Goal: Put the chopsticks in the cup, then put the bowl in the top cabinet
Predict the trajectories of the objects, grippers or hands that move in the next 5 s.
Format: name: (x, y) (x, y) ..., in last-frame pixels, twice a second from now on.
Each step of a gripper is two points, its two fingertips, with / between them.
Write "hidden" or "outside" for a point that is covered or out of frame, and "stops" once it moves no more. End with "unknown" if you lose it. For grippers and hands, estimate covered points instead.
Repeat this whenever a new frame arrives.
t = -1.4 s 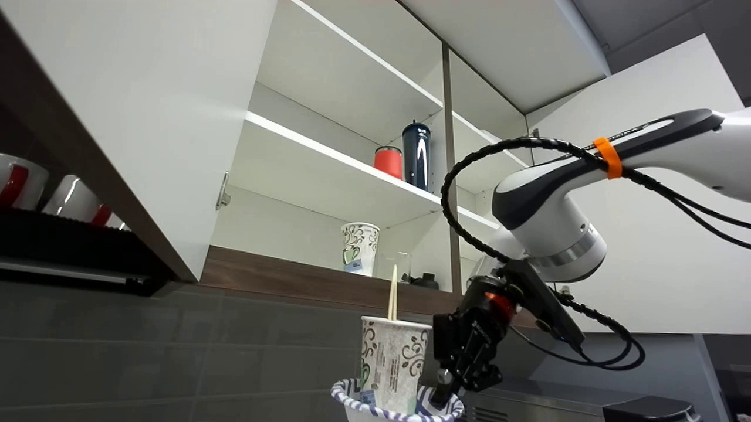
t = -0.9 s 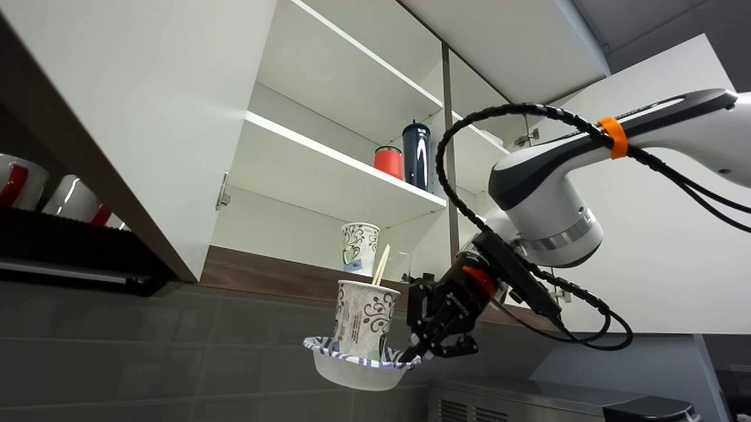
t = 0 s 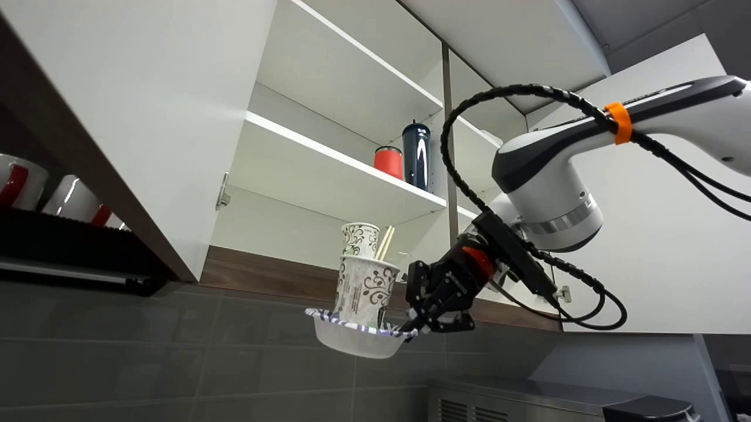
white paper bowl with patterned rim: (360, 333) (367, 276) (362, 265) (362, 258) (355, 252) (352, 246) (337, 238) (323, 241) (310, 246) (291, 247) (271, 247)
swirl-patterned paper cup: (364, 297) (370, 243) (367, 234) (368, 228) (359, 221) (357, 217) (343, 212) (331, 216) (318, 221) (300, 224) (280, 226)
wooden chopsticks: (372, 278) (383, 235) (381, 226) (383, 218) (376, 212) (373, 209) (359, 206) (347, 207) (335, 208) (320, 210) (303, 211)
gripper: (403, 341)/(402, 340) (406, 289)/(405, 288) (401, 280)/(400, 279) (403, 272)/(402, 271) (391, 261)/(391, 260) (390, 258)/(389, 257) (371, 247)/(370, 247) (356, 249)/(355, 248) (343, 251)/(342, 251) (327, 253)/(326, 252) (302, 261)/(292, 250)

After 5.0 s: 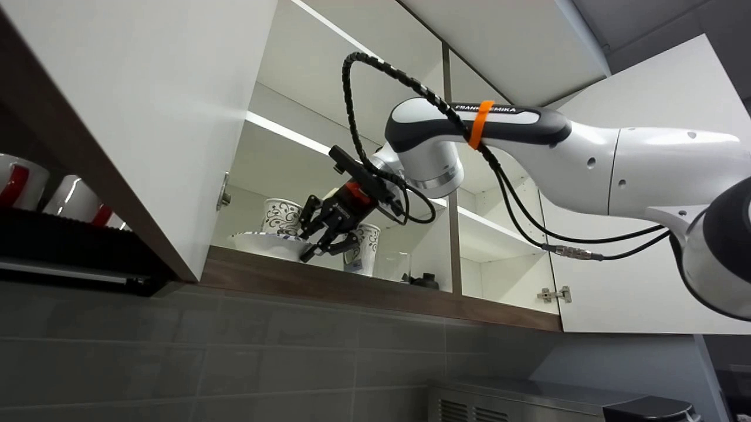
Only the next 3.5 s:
gripper: (302, 261)/(292, 250) (319, 251)/(296, 223) (336, 241)/(311, 210) (357, 215)/(336, 179) (379, 208)/(360, 169) (387, 207)/(377, 164) (401, 210)/(394, 170) (424, 216)/(417, 173)

